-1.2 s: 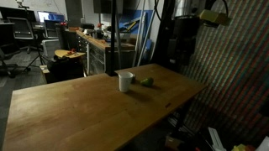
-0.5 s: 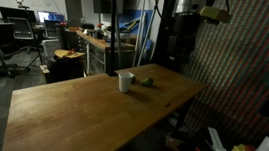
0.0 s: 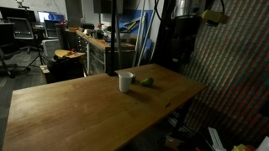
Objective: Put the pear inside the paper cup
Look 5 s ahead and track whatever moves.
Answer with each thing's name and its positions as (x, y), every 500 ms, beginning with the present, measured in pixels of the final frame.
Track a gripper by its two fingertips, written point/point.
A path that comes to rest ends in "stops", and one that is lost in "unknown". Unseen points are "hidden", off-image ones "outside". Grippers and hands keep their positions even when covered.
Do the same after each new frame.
green pear: (147, 82) (147, 82) (147, 82) (147, 82) (147, 82) (147, 82) (147, 82) (147, 81) (148, 70) (148, 63) (148, 56)
gripper: (186, 63)/(177, 67) (187, 63)/(186, 68) (173, 61)/(177, 66) (162, 60)/(165, 67) (156, 67)/(158, 73) (150, 72)/(153, 78) (150, 76)/(152, 82) (148, 78)/(149, 83) (149, 69)/(150, 73) (152, 57)/(153, 62) (149, 50)/(153, 56)

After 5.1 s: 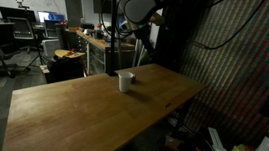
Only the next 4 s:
green pear: (148, 55) (140, 57) (135, 62) (130, 67) (125, 72) (126, 75) (125, 77) (125, 78) (125, 79)
gripper: (149, 50)/(152, 56) (142, 50)/(147, 57) (136, 55)/(141, 61) (130, 62)/(134, 68) (126, 64)/(131, 70) (126, 69)/(130, 74) (127, 65)/(132, 72) (130, 58)/(133, 65) (133, 54)/(134, 60)

